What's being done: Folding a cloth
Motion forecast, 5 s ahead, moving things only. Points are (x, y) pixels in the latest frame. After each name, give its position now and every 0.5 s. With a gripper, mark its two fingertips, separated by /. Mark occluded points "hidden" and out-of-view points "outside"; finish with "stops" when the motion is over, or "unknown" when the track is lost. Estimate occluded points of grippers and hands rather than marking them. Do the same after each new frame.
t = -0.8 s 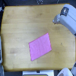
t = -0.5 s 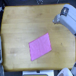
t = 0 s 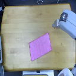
pink cloth: (40, 47) (40, 47) (40, 47) (40, 47) (40, 47) (40, 47) (41, 46) (41, 46) (42, 46) stops
robot gripper: (55, 28)/(62, 28) (52, 33)/(59, 33) (49, 38)/(57, 38) (48, 39)/(55, 39) (47, 40)/(54, 40) (47, 40)/(53, 40) (47, 40)/(53, 40) (48, 40)/(52, 40) (49, 39)/(52, 39) (49, 39)/(51, 39) (48, 38)/(50, 38)

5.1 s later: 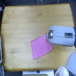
pink cloth: (42, 45) (39, 47) (38, 48) (37, 49) (37, 49) stops
robot gripper: (48, 38)/(49, 38) (42, 40)/(43, 40) (35, 45)/(36, 45) (33, 47)/(34, 47) (32, 47)/(34, 47) (31, 47)/(34, 47) (30, 47)/(35, 46) (29, 47)/(36, 46) (30, 39)/(37, 39) (31, 31)/(39, 31) (37, 21)/(45, 21)

